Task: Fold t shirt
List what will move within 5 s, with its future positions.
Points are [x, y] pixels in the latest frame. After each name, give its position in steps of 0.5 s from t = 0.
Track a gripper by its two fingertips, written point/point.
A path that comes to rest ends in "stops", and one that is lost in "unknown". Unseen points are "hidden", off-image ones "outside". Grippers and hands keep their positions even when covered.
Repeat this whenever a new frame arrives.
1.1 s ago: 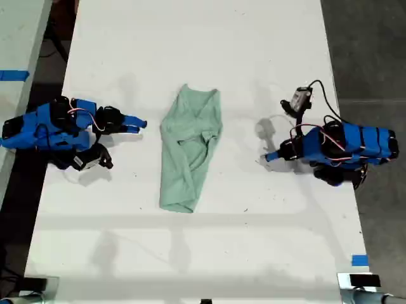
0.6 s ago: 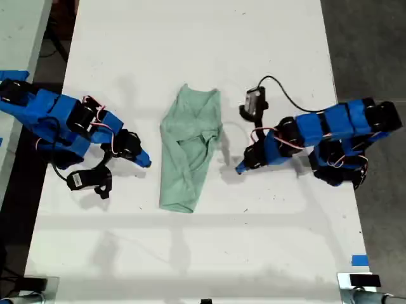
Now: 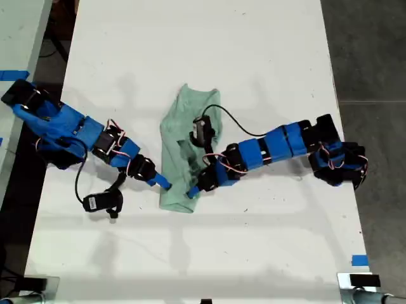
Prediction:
green t-shirt: [188, 146] [188, 148] [187, 152] [186, 156] [184, 144] stops
robot's left gripper: [162, 186]/[170, 189] [178, 196]/[186, 199] [191, 213]/[191, 213] [185, 205]/[185, 205] [175, 141]/[176, 141] [157, 108]/[165, 104] [131, 125]/[131, 124] [137, 142]/[137, 142] [141, 149]/[143, 146] [142, 142]/[146, 137] [142, 141]/[147, 136]
robot's right gripper: [203, 185]/[192, 189] [198, 192]/[187, 197] [203, 198]/[201, 199] [199, 186]/[197, 187] [192, 129]/[189, 131] [212, 98]/[196, 99] [258, 123]/[252, 124] [279, 161]/[278, 161] [275, 171]/[269, 171] [272, 166]/[266, 164] [271, 161]/[268, 165]

